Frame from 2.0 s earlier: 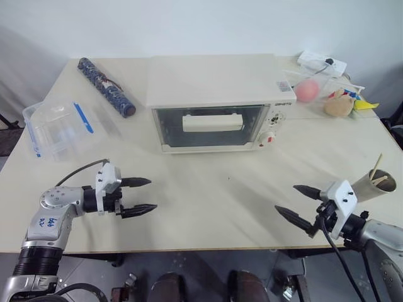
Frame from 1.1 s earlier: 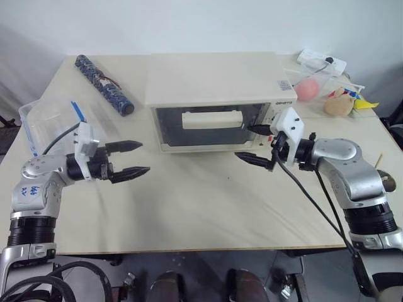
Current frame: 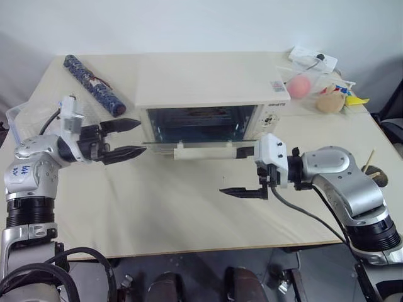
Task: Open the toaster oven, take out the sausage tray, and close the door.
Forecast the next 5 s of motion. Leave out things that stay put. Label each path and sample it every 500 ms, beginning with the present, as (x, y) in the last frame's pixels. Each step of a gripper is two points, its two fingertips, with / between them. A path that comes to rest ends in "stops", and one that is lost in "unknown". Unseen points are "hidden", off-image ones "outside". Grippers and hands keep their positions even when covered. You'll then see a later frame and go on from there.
glass oven door with white handle: (201, 147) (201, 148) (204, 154) (212, 160) (210, 169) (208, 172) (203, 174) (202, 174) (200, 173) (199, 171) (199, 169)
metal baking tray: (200, 109) (200, 109) (201, 109) (210, 109) (207, 109) (205, 108) (201, 108) (200, 108) (198, 111) (200, 120) (201, 127)
red sausage: hidden hidden hidden hidden hidden hidden hidden hidden (188, 104) (187, 111) (189, 118)
white toaster oven: (211, 101) (211, 101) (213, 101) (223, 100) (220, 100) (218, 100) (213, 99) (212, 99) (210, 98) (211, 97) (213, 96)
left gripper: (141, 123)/(147, 148) (136, 125)/(137, 131) (157, 139)/(157, 142) (166, 152)/(166, 155) (172, 173)/(171, 176) (176, 172)/(177, 180) (171, 155)/(178, 175) (167, 136)/(177, 155) (168, 114)/(178, 128) (169, 109)/(179, 122) (169, 109)/(180, 121)
right gripper: (223, 153)/(219, 190) (223, 155)/(219, 192) (224, 162)/(219, 198) (251, 188)/(244, 219) (283, 170)/(274, 203) (233, 160)/(232, 171) (205, 129)/(207, 136) (208, 122)/(209, 128) (208, 124)/(209, 127) (210, 137)/(211, 140) (212, 145)/(212, 149)

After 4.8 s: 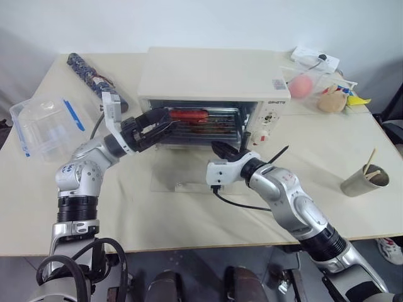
glass oven door with white handle: (200, 169) (198, 169) (196, 168) (197, 168) (197, 168) (197, 168) (198, 168) (200, 169) (201, 169) (203, 169) (201, 155)
metal baking tray: (201, 125) (200, 131) (201, 134) (199, 145) (197, 156) (195, 161) (196, 167) (189, 175) (168, 179) (147, 182) (135, 185)
red sausage: (188, 115) (189, 122) (184, 118) (185, 145) (186, 173) (186, 185) (186, 190) (181, 196) (165, 200) (150, 203) (143, 204)
left gripper: (169, 109)/(180, 121) (168, 109)/(179, 120) (164, 111)/(175, 123) (159, 125)/(167, 134) (155, 140)/(159, 145) (161, 154)/(161, 157) (170, 166)/(168, 170) (166, 173)/(163, 178) (148, 180)/(145, 184) (129, 187)/(127, 191) (118, 190)/(116, 194)
right gripper: (212, 142)/(212, 145) (212, 150)/(213, 154) (215, 155)/(216, 159) (215, 165)/(217, 169) (215, 174)/(218, 178) (215, 179)/(217, 183) (215, 184)/(217, 188) (221, 188)/(223, 192) (237, 188)/(238, 192) (252, 189)/(253, 191) (244, 167)/(245, 169)

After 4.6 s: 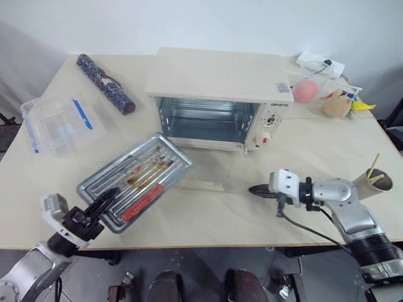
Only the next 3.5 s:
glass oven door with white handle: (202, 169) (201, 151) (200, 134) (201, 119) (206, 119) (211, 119) (211, 119) (207, 118)
metal baking tray: (136, 181) (134, 185) (133, 190) (139, 191) (166, 190) (194, 189) (210, 188) (207, 187)
red sausage: (143, 203) (143, 205) (143, 207) (152, 206) (182, 205) (212, 204) (230, 204) (227, 203)
left gripper: (120, 187)/(118, 192) (117, 190)/(115, 195) (115, 193)/(113, 198) (118, 193)/(116, 197) (147, 187)/(144, 191) (176, 182)/(173, 185) (185, 173)/(182, 179) (144, 159)/(149, 174)
right gripper: (248, 189)/(249, 191) (243, 161)/(244, 164) (239, 133)/(239, 136) (235, 116)/(236, 119) (252, 136)/(251, 149) (269, 155)/(266, 179) (279, 166)/(276, 196) (276, 166)/(275, 196)

